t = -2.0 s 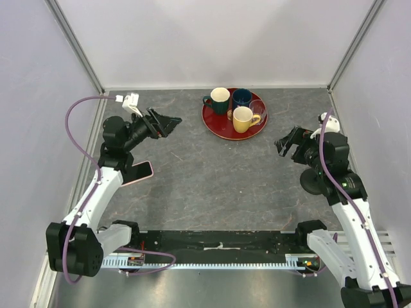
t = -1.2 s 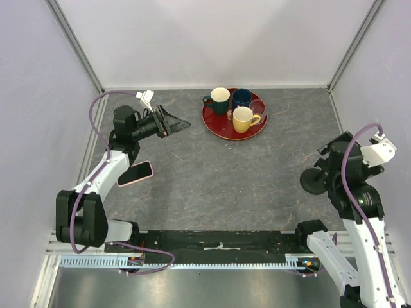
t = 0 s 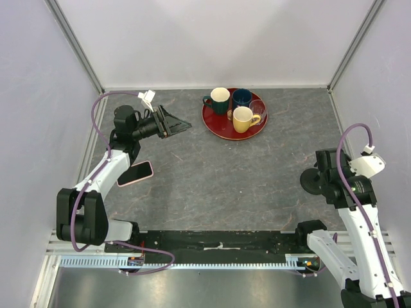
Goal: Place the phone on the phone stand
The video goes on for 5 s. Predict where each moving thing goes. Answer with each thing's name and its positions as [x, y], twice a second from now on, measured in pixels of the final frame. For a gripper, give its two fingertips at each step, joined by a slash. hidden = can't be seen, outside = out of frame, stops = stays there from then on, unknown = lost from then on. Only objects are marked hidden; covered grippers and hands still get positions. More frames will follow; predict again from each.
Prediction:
black phone stand: [318, 176] [318, 176] [315, 174] [307, 171] [256, 171] [224, 177] [221, 166] stops
robot's right gripper: [332, 174]/[344, 187] [329, 171]/[341, 184] [335, 174]/[342, 181] [330, 173]/[330, 173] [280, 169]/[280, 169] [236, 173]/[236, 173] [237, 162]/[237, 162] [231, 161]/[232, 162] [211, 157]/[235, 158] [246, 157]/[266, 149] [229, 162]/[236, 152]

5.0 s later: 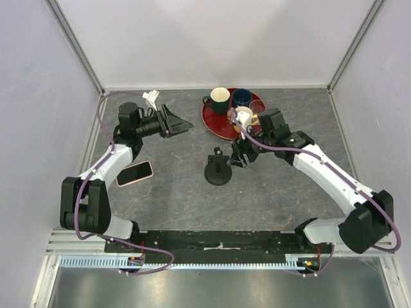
robot's left gripper: [188, 128]/[192, 125] [187, 128]/[192, 125] [186, 130]/[191, 127] [152, 143]/[165, 130] [133, 175]/[136, 156] [134, 171]/[134, 156] [135, 175]/[135, 161] [138, 180]/[137, 166] [141, 181]/[138, 166] stops
robot's right gripper: [228, 163]/[236, 153] [215, 166]/[218, 160] [213, 170]/[223, 157] [230, 164]/[250, 155] [238, 166]/[259, 158] [238, 168]/[258, 159] [237, 170]/[256, 160] [237, 172]/[256, 162] [236, 174]/[254, 163] [236, 173]/[255, 163] [239, 173]/[259, 163]

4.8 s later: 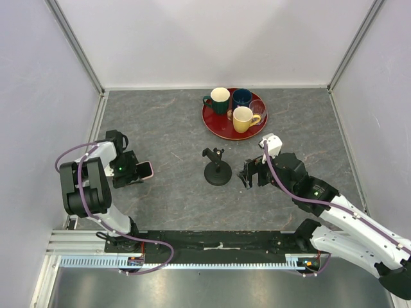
phone in pink case: [135, 173] [133, 174] [132, 171] [156, 133] [190, 114] [198, 122] [201, 126] [202, 128] [208, 136] [220, 150] [215, 153]
robot's left gripper: [141, 182]/[137, 166] [141, 180]/[138, 168] [137, 179]/[136, 165] [149, 137]/[152, 123] [192, 120]/[199, 122] [199, 127]/[206, 133] [200, 129]/[207, 135] [199, 131]/[206, 138] [201, 134]/[209, 142] [209, 137]/[211, 149] [216, 151]/[214, 158]
robot's right gripper: [238, 173]/[258, 163] [242, 172]/[262, 163] [244, 171]/[265, 164] [239, 164]/[260, 159] [229, 150]/[249, 147] [202, 113]/[221, 111] [200, 119]/[214, 117] [197, 117]/[209, 114] [203, 120]/[204, 120] [221, 138]/[223, 137] [212, 140]/[214, 139]

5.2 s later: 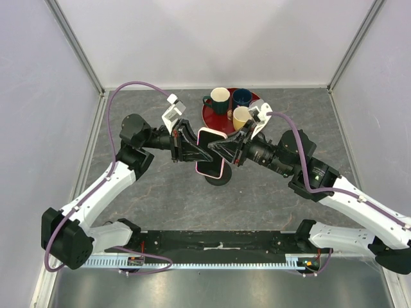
phone in pink case: [211, 153] [213, 153] [212, 153] [217, 162] [216, 168] [215, 167] [213, 160] [203, 146] [195, 141] [187, 135] [186, 135]
robot's left gripper: [214, 156]/[214, 157] [214, 156]/[214, 157] [214, 156]/[214, 156] [215, 152]/[213, 160] [215, 157]/[214, 161] [216, 164]/[215, 167] [216, 162]/[216, 163] [180, 126]/[181, 127] [174, 123]/[175, 124] [177, 125]/[179, 126] [180, 127]/[181, 127]
robot's right gripper: [210, 141]/[213, 138] [208, 169]/[219, 155] [209, 164]/[209, 164] [216, 174]/[216, 173] [217, 181]/[218, 179] [218, 183]/[218, 182] [217, 180]/[228, 165] [230, 167]/[250, 161] [211, 167]/[232, 166] [213, 166]/[235, 165] [220, 164]/[243, 163]

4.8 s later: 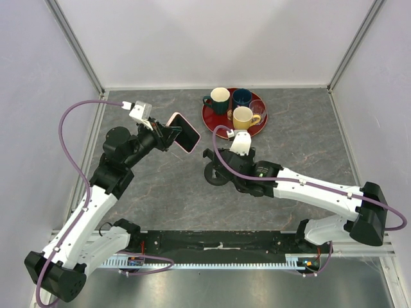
phone in pink case: [183, 133] [190, 138] [196, 142] [202, 146] [205, 153] [210, 170] [223, 170] [229, 162] [228, 157] stops
robot's left gripper: [179, 126]/[180, 127] [185, 130]/[186, 130] [195, 136]/[196, 136] [197, 136]/[198, 137] [207, 147]/[207, 148] [207, 160]/[208, 161] [224, 165]/[223, 167] [235, 159]/[235, 160] [230, 152]/[229, 153] [227, 152]/[227, 154] [226, 153]/[226, 154]
robot's right gripper: [217, 165]/[240, 164] [226, 163]/[247, 161] [233, 159]/[248, 156] [232, 160]/[239, 156] [231, 155]/[231, 155] [228, 154]/[228, 154] [226, 149]/[226, 149] stops

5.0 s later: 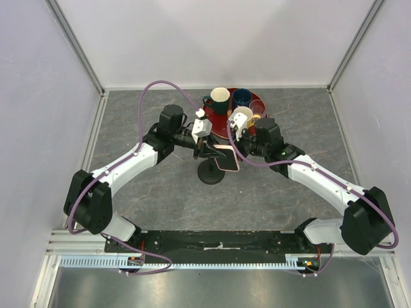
phone in pink case: [226, 158] [225, 157] [223, 155] [219, 154] [216, 152] [211, 145] [203, 147] [202, 159] [209, 178] [208, 183] [207, 182]
black phone stand: [213, 166] [213, 166] [211, 165] [211, 164] [210, 163] [206, 160] [195, 160] [192, 165] [203, 182] [205, 188] [204, 187]
robot's left gripper: [226, 153]/[226, 154] [225, 151]/[224, 152] [221, 149]/[221, 151] [225, 150]/[226, 151] [214, 145]/[215, 145] [213, 141]/[215, 142] [191, 133]/[192, 133] [203, 153]/[204, 154] [211, 176]/[212, 177] [211, 179]/[212, 180] [207, 173]/[208, 175]
robot's right gripper: [224, 149]/[224, 149] [223, 148]/[223, 148] [223, 147]/[223, 147] [227, 146]/[227, 146] [228, 146]/[228, 146] [228, 144]/[228, 144] [226, 158]/[226, 158] [224, 166]/[233, 160] [214, 188]/[221, 173] [210, 190]/[213, 180] [206, 185]/[209, 180]

